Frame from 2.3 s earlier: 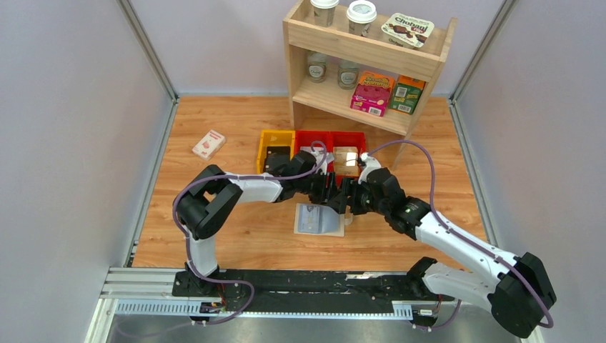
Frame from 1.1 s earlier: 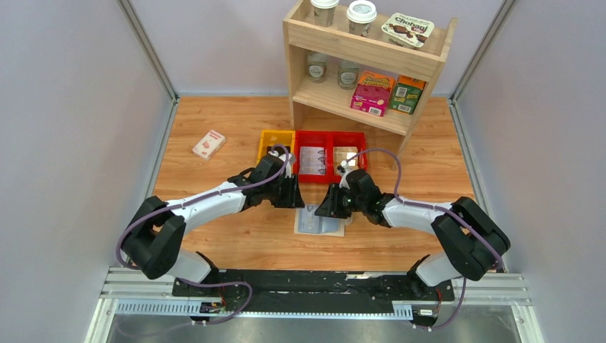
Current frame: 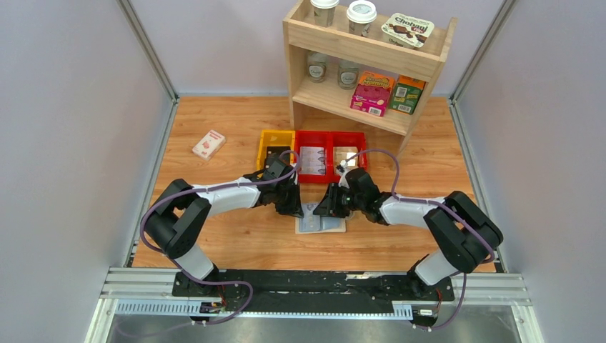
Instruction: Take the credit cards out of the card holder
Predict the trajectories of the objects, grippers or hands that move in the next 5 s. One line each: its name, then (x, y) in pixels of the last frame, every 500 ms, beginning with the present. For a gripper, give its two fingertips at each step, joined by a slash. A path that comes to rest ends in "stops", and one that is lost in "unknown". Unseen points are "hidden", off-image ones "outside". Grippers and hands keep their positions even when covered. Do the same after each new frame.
white credit card: (312, 218) (313, 216) (314, 215) (319, 211) (326, 206) (332, 196) (326, 182) (325, 175) (324, 175) (318, 185) (316, 193)
robot's left gripper: (302, 215)/(303, 215) (302, 216)/(302, 216) (301, 216)/(301, 216) (300, 217)/(300, 217) (300, 217)/(300, 217) (293, 201)/(306, 202) (299, 181)/(311, 178) (315, 179)/(320, 176) (317, 178)/(317, 178) (310, 186)/(310, 186) (306, 194)/(306, 194)
robot's right gripper: (314, 212)/(318, 213) (312, 210)/(314, 210) (306, 211)/(308, 211) (312, 208)/(314, 208) (324, 204)/(324, 204) (334, 193)/(334, 193) (328, 177)/(328, 177) (325, 171)/(325, 171) (323, 171)/(326, 172) (322, 178)/(330, 171) (324, 189)/(324, 189)

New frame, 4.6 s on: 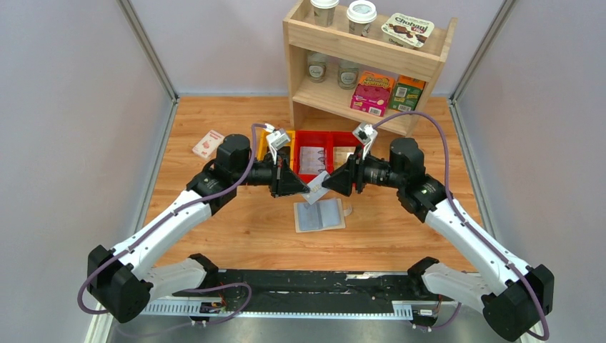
white credit card: (317, 188) (315, 194) (316, 172) (312, 162) hidden hidden (314, 161) stops
robot's left gripper: (309, 189)/(309, 189) (305, 193)/(305, 193) (250, 165)/(270, 170) (225, 171)/(248, 174) (229, 172)/(251, 175) (234, 174)/(256, 177) (244, 183)/(264, 185) (255, 188)/(274, 190) (272, 194)/(291, 197) (291, 205)/(305, 203) (299, 213)/(312, 210)
robot's right gripper: (323, 182)/(329, 176) (324, 189)/(324, 189) (324, 168)/(324, 168) (312, 156)/(312, 156) (314, 163)/(319, 164) (303, 170)/(325, 168) (300, 215)/(321, 208) (305, 221)/(320, 215) (313, 218)/(318, 216) stops

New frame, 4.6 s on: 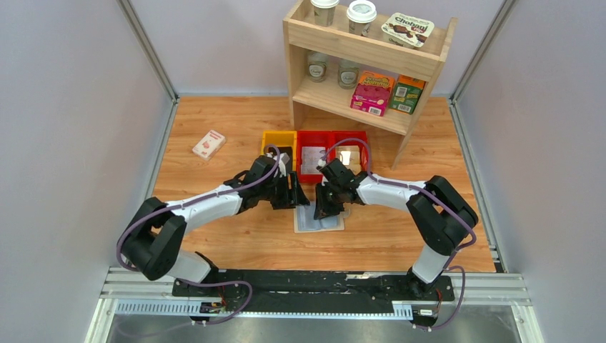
robot's left gripper: (296, 206)/(309, 203) (301, 213)/(313, 209) (303, 212)/(314, 208) (305, 209)/(316, 206) (306, 215)/(318, 211) (313, 215)/(323, 211) (327, 210)/(337, 207) (336, 212)/(346, 211) (316, 180)/(329, 181) (297, 204)/(307, 204) (302, 214)/(309, 215)
robot's right gripper: (315, 217)/(318, 217) (315, 217)/(318, 217) (316, 218)/(319, 218) (316, 218)/(319, 217) (316, 217)/(319, 217) (320, 217)/(329, 217) (336, 207)/(353, 206) (344, 194)/(359, 194) (339, 195)/(348, 194) (321, 208)/(327, 208) (319, 213)/(325, 214)

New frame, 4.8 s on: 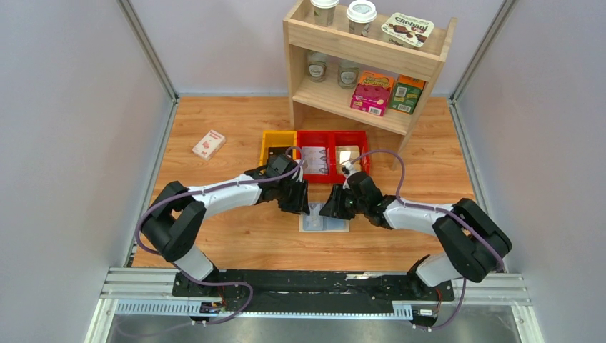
robot's left gripper: (301, 213)/(309, 213) (303, 216)/(307, 217) (303, 217)/(304, 218) (304, 218)/(305, 218) (304, 218)/(304, 218) (304, 218)/(304, 218) (304, 217)/(304, 217) (302, 219)/(302, 219) stops
robot's right gripper: (320, 212)/(326, 213) (315, 212)/(320, 213) (313, 209)/(317, 209) (311, 210)/(314, 210) (314, 206)/(321, 207) (313, 207)/(319, 207) (314, 208)/(320, 208) (311, 206)/(314, 206) (306, 206)/(308, 206) (304, 211)/(305, 212) (312, 214)/(313, 214)

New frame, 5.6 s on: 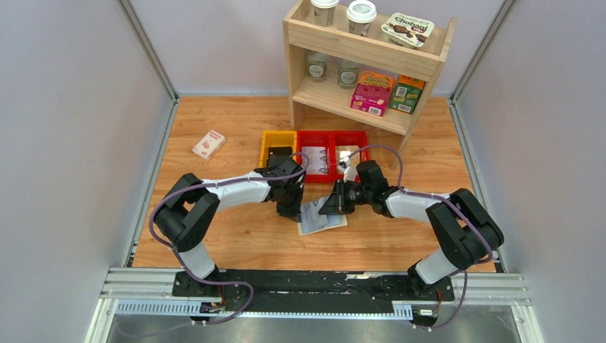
white credit card: (320, 211) (328, 207) (334, 183) (326, 172) (322, 166) (314, 164) (313, 186) (313, 181) (314, 166) (314, 157) (314, 160)
robot's left gripper: (299, 219)/(299, 219) (298, 219)/(298, 219) (286, 184)/(304, 183) (303, 173)/(314, 170) (316, 171)/(317, 170) (306, 168)/(306, 168) (304, 189)/(304, 189) (303, 192)/(303, 192) (233, 162)/(257, 166) (203, 171)/(230, 171) (203, 170)/(233, 170)
robot's right gripper: (319, 211)/(320, 211) (330, 208)/(330, 208) (336, 184)/(336, 184) (326, 170)/(326, 170) (323, 166)/(323, 166) (330, 169)/(339, 166) (329, 188)/(334, 176) (324, 190)/(324, 190) (323, 162)/(323, 162) (316, 155)/(316, 155) (317, 156)/(328, 157)

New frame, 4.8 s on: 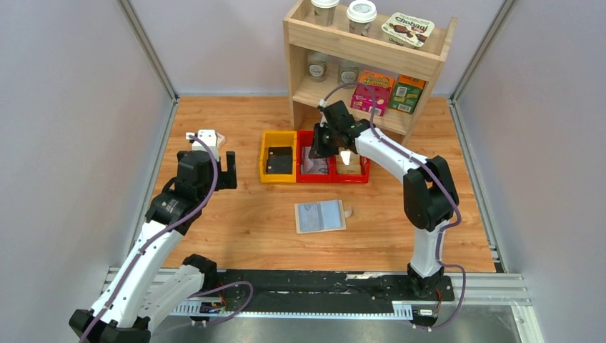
robot's left gripper: (201, 170)/(231, 170) (208, 170)/(237, 171) (228, 177)/(254, 176) (244, 189)/(268, 189) (263, 194)/(285, 194) (287, 211)/(303, 211) (300, 216)/(306, 217) stops
robot's right gripper: (312, 155)/(315, 155) (311, 174)/(331, 170) (299, 219)/(321, 210) (304, 225)/(321, 217) (313, 220)/(319, 218) (315, 219)/(320, 218) (315, 218)/(319, 218) (332, 211)/(338, 212) (331, 197)/(341, 198) (316, 210)/(322, 211) (313, 215)/(317, 216)

